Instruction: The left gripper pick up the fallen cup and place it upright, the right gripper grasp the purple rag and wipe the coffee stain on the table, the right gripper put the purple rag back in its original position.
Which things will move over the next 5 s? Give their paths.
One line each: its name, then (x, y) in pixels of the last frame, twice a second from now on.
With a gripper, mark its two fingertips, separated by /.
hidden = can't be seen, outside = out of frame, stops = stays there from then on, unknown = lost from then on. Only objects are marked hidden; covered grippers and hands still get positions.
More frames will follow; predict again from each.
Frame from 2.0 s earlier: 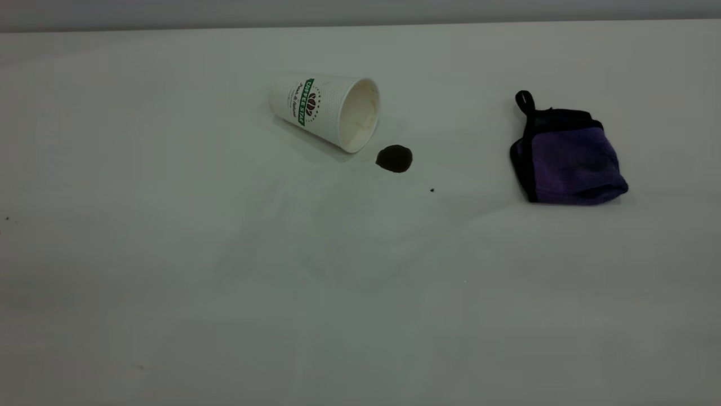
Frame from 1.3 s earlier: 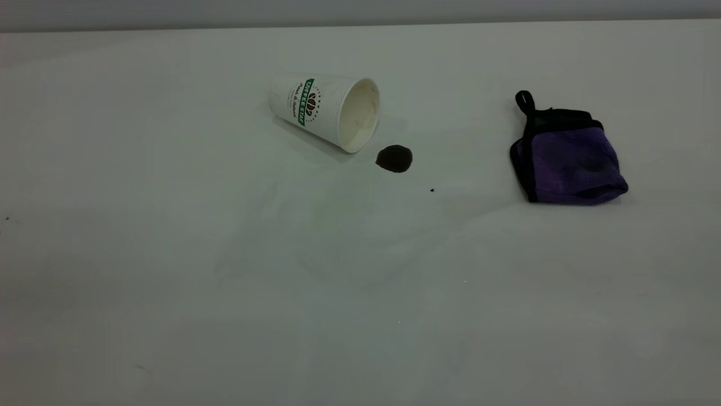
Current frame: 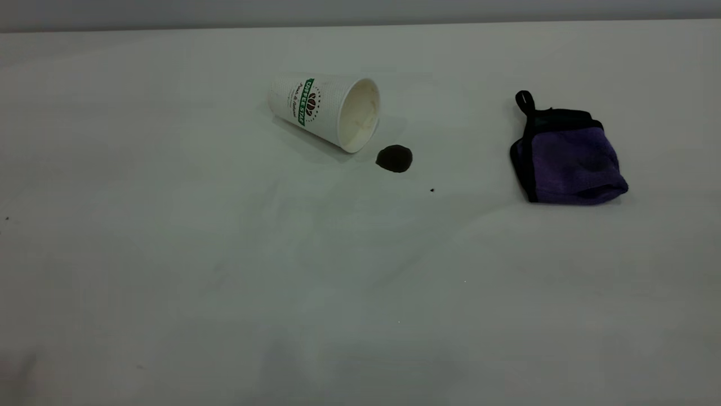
white paper cup: (327, 113) (327, 113) (327, 113) (327, 113) (327, 113) (326, 113) (322, 112) (309, 106) (295, 101) (279, 106) (266, 112)
robot's left gripper: outside outside (228, 25)/(277, 48) (321, 33)/(366, 62) (327, 63)/(368, 91) (318, 66)/(356, 96) (305, 70)/(341, 101) (293, 87)/(303, 96) (243, 72)/(243, 72) (230, 68)/(230, 68) (233, 99)/(233, 99)

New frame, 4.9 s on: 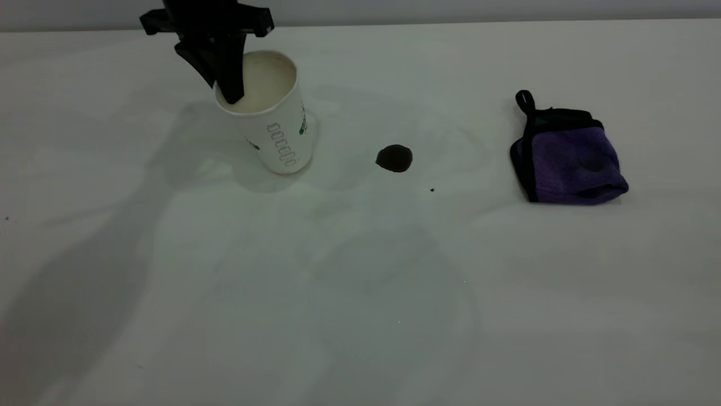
robot's left gripper: (233, 98)/(233, 98) (232, 105)/(235, 105) (221, 103)/(247, 105) (226, 5)/(255, 6) outside outside outside outside outside outside outside

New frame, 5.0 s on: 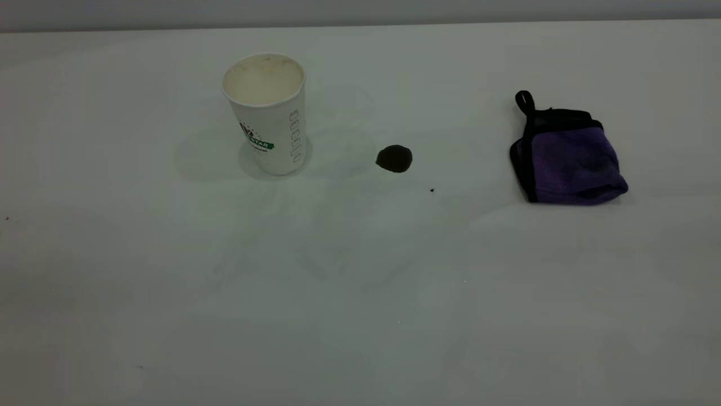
purple rag with black trim: (567, 157) (567, 157) (567, 157) (567, 157) (567, 157) (542, 154) (506, 150) (470, 144) (437, 131) (442, 139) (455, 152)
robot's right gripper: outside outside (622, 135)/(673, 124) (557, 152)/(606, 148) (559, 149)/(602, 139) (555, 168)/(595, 161) (563, 171)/(571, 169) (478, 136)/(481, 135) (444, 134)/(447, 134) (393, 162)/(395, 161) (406, 200)/(409, 199)

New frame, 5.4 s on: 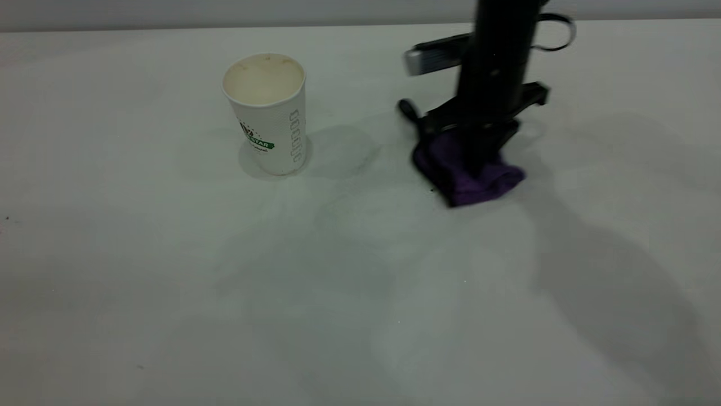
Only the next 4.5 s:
purple rag with black trim: (464, 161) (532, 155) (578, 150) stops
robot's right gripper: (471, 169)/(474, 168) (575, 156)/(579, 155) (583, 161)/(599, 160) (584, 85)/(621, 83) outside outside outside outside outside outside

